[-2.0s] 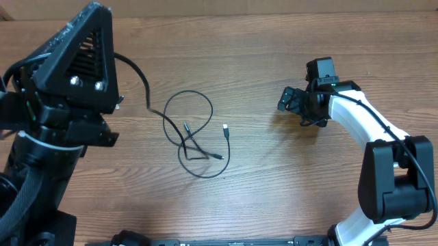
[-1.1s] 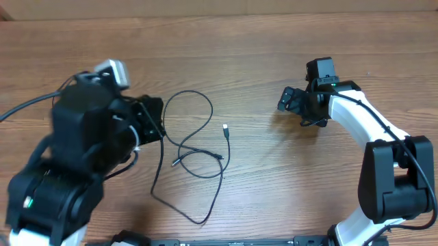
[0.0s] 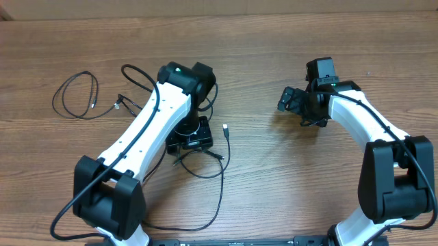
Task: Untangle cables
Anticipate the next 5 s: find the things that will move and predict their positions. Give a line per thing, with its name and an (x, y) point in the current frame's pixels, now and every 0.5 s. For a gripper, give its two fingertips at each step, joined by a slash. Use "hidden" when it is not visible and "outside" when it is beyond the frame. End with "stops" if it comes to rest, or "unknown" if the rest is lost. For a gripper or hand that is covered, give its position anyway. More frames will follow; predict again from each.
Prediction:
long black cable: (168, 174) (168, 174) (168, 174) (168, 174) (168, 172) (168, 163) (165, 148) (158, 134) (153, 133) stops
robot's left gripper: (180, 156)/(201, 152) (191, 164)/(214, 160) (209, 171)/(230, 170) (215, 167)/(228, 166) (219, 168)/(220, 168) (224, 163)/(224, 163) (200, 123)/(201, 123) (177, 92)/(177, 92) (166, 96)/(167, 96) (160, 98)/(175, 97) (165, 108)/(180, 107)

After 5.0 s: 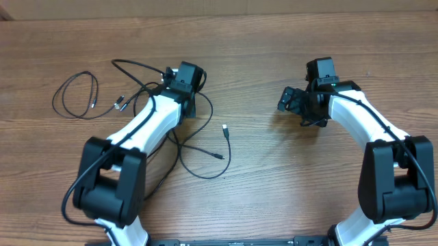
long black cable: (151, 135) (151, 135) (151, 135) (151, 135) (151, 135) (151, 133) (125, 87) (95, 69) (71, 90) (63, 118) (72, 123)
robot's left gripper: (165, 108)/(180, 107) (166, 115)/(181, 115) (166, 117)/(182, 117) (165, 116)/(179, 115) (169, 119)/(177, 118) (176, 122)/(176, 122) (142, 70)/(142, 69) (100, 46)/(100, 46) (63, 69)/(63, 69) (60, 89)/(60, 89) (54, 101)/(78, 92)

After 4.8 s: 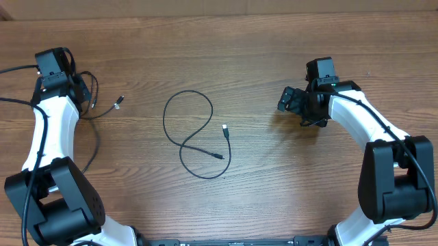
robot's left gripper: (63, 96)/(68, 94) (45, 101)/(80, 88) (47, 72)/(84, 57) (121, 85)/(150, 78) (139, 92)/(169, 87) (177, 109)/(188, 108) (188, 136)/(195, 135) (181, 146)/(200, 141) (177, 155)/(197, 150) (177, 154)/(195, 150) (175, 150)/(193, 143)

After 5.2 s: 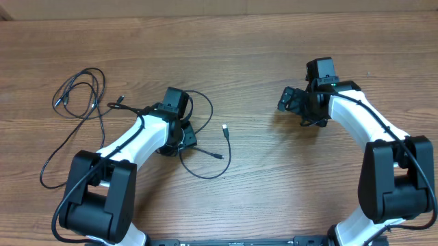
short black USB cable: (196, 135) (197, 133) (201, 133) (205, 134) (209, 135) (209, 135) (198, 111) (137, 84) (95, 89) (82, 104) (80, 117)
robot's left gripper: (177, 148)/(191, 143) (183, 147)/(183, 147) (189, 147)/(200, 145) (194, 160)/(213, 153) (212, 169)/(224, 163) (216, 166)/(217, 165) (195, 134)/(195, 134) (94, 73)/(98, 73) (72, 90)/(73, 90) (65, 97)/(68, 96) (60, 100)/(84, 92)

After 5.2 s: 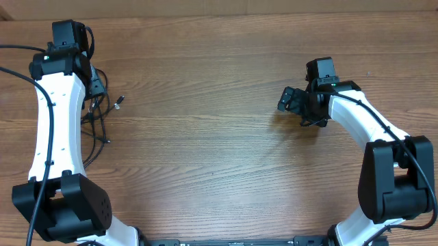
robot's left gripper: (63, 100)/(90, 91) (104, 104)/(134, 92) (137, 118)/(164, 109) (171, 124)/(199, 122) (177, 148)/(203, 146) (176, 149)/(202, 147) (166, 141)/(196, 140) (166, 128)/(196, 127) stops

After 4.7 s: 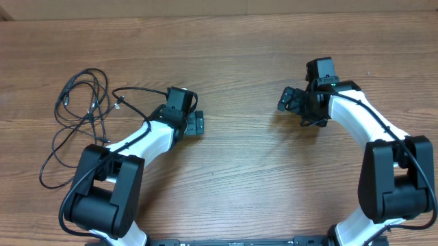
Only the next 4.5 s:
robot's left gripper: (166, 126)/(195, 125) (166, 126)/(195, 124) (160, 127)/(190, 125) (134, 129)/(168, 128) (129, 149)/(163, 146) (126, 162)/(158, 156) (121, 153)/(154, 147) (112, 147)/(147, 141) stops

